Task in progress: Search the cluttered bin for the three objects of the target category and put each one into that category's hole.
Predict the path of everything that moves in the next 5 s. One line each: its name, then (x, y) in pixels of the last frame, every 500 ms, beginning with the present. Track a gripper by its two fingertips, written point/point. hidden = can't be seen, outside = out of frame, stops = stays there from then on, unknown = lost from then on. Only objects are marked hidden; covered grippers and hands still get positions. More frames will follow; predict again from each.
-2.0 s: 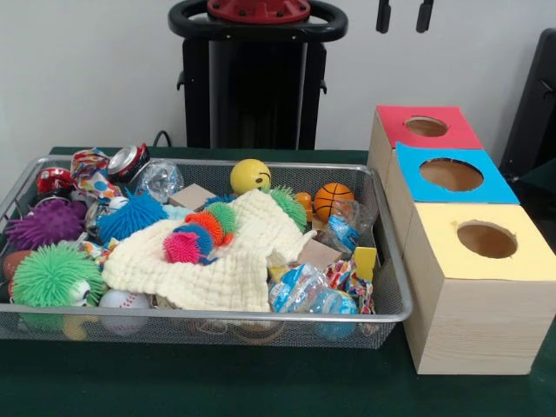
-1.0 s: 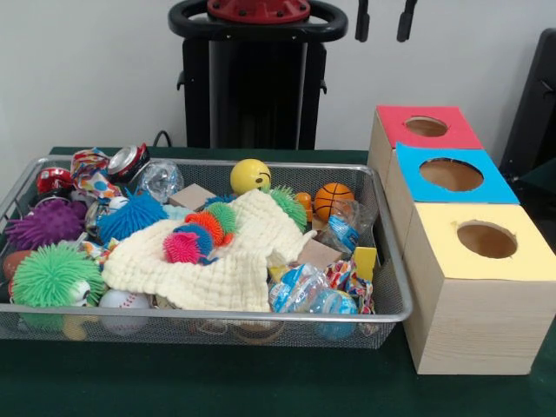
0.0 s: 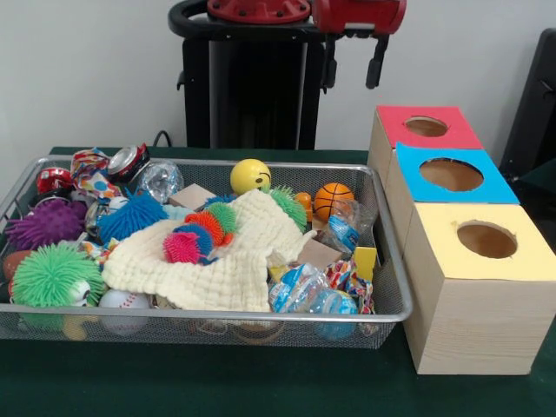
yellow block: (364, 264) (364, 264) (364, 264) (364, 264) (364, 264) (364, 264) (364, 264) (368, 269) (368, 276) (366, 276) (360, 274)
crushed plastic bottle with blue label: (302, 291) (302, 291) (302, 291) (302, 291) (302, 291) (302, 291) (302, 291) (302, 291) (301, 291) (296, 292) (289, 291)
gripper: (362, 86)/(330, 85) (354, 112)/(321, 111) (341, 138)/(307, 138) (348, 173)/(313, 174) (350, 213)/(316, 215) (347, 235)/(316, 238) (346, 242)/(317, 246) (363, 253)/(332, 257) (370, 267)/(339, 272) (363, 290)/(333, 294) (354, 288)/(325, 292)

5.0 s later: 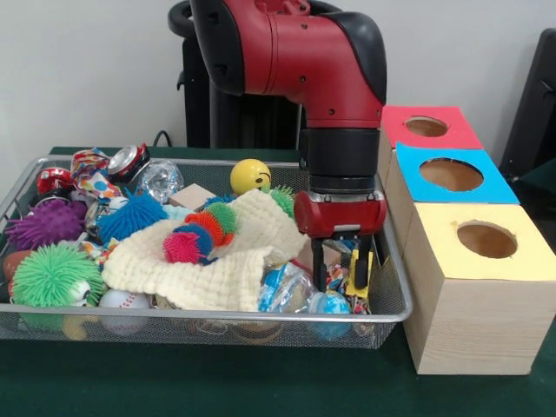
crumpled polka-dot paper: (347, 295) (350, 294) (350, 294) (349, 294) (352, 290) (356, 286) (348, 279) (344, 275) (343, 277) (345, 282) (349, 287)
yellow block: (360, 274) (365, 269) (365, 269) (365, 269) (364, 267) (363, 262) (359, 256) stops
crushed plastic bottle with blue label: (289, 291) (263, 294) (253, 294) (260, 295) stops
crushed plastic bottle with blue label: (348, 233) (348, 230) (348, 230) (348, 230) (348, 230) (348, 229) (346, 224) stops
wooden cube: (317, 262) (317, 262) (317, 262) (317, 262) (314, 262) (311, 261) (301, 254) (297, 251) (298, 252) (301, 253) (303, 253)
gripper: (354, 288)/(325, 292) (333, 284)/(302, 287) (309, 283)/(276, 286) (342, 288)/(309, 293) (376, 283)/(344, 291) (371, 278)/(342, 285) (361, 270)/(333, 276) (348, 263)/(321, 267) (337, 269)/(308, 274) (330, 274)/(301, 279) (319, 277)/(319, 277)

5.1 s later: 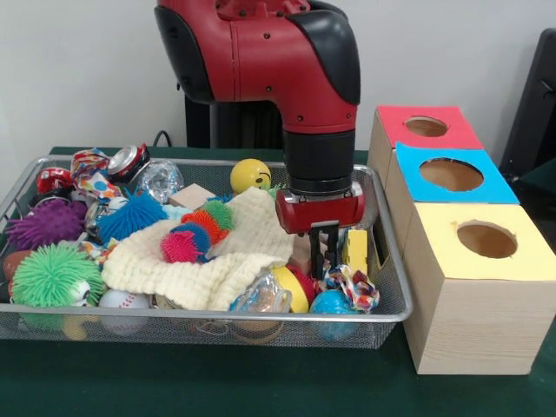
crumpled polka-dot paper: (350, 288) (361, 268) (367, 242) (386, 208) (429, 178) (478, 169) (501, 190) (492, 207) (472, 220) (471, 220) (488, 216)
gripper: (321, 277)/(321, 277) (338, 259)/(338, 259) (341, 231)/(341, 231) (356, 196)/(356, 196) (404, 165)/(404, 165) (454, 154)/(454, 154) (474, 178)/(474, 178) (465, 198)/(465, 198) (441, 218)/(441, 218) (440, 226)/(440, 226) (457, 219)/(457, 219)

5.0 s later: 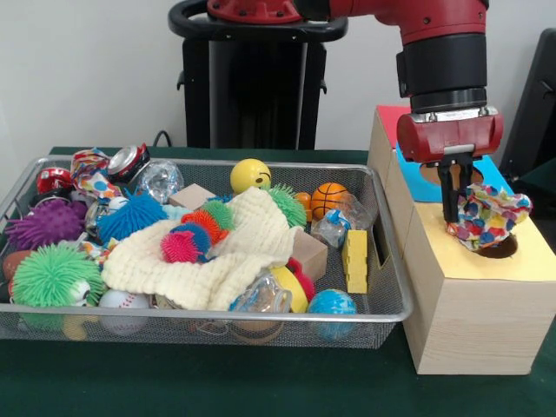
crumpled polka-dot paper: (488, 216) (501, 227) (501, 234) (499, 234) (497, 233) (499, 240) (492, 245) (490, 246) (488, 246) stops
gripper: (457, 219)/(457, 219) (471, 220)/(471, 220) (475, 232)/(475, 232) (471, 231)/(471, 231) (464, 231)/(464, 231) (467, 245)/(467, 245) (462, 261)/(462, 261) (461, 266)/(461, 266) (464, 267)/(459, 267) (473, 268)/(459, 266) (478, 259)/(460, 256)

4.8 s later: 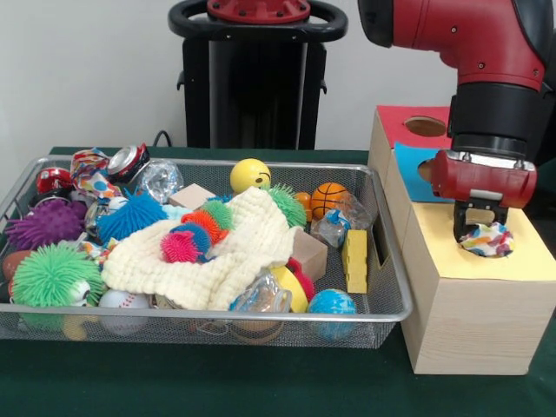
crumpled polka-dot paper: (486, 244) (486, 239) (488, 238) (489, 238) (490, 239) (492, 239) (489, 235) (483, 231) stops
gripper: (475, 265)/(459, 263) (460, 253)/(460, 253) (461, 251)/(461, 251) (462, 246)/(462, 246) (485, 246)/(459, 242) (485, 246)/(459, 242) (461, 238)/(461, 238) (460, 232)/(460, 232) stops

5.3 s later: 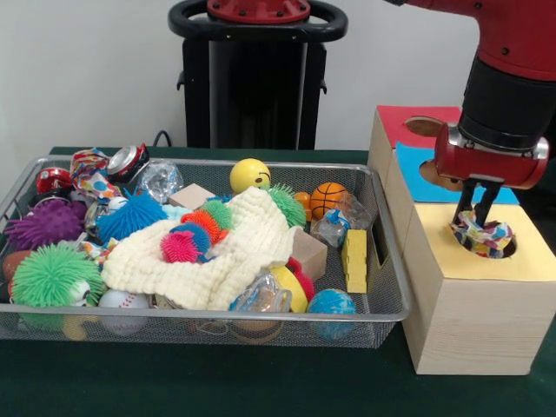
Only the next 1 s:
crumpled polka-dot paper: (482, 235) (491, 244) (492, 255)
gripper: (460, 230)/(460, 230) (476, 239)/(476, 239) (486, 262)/(486, 262)

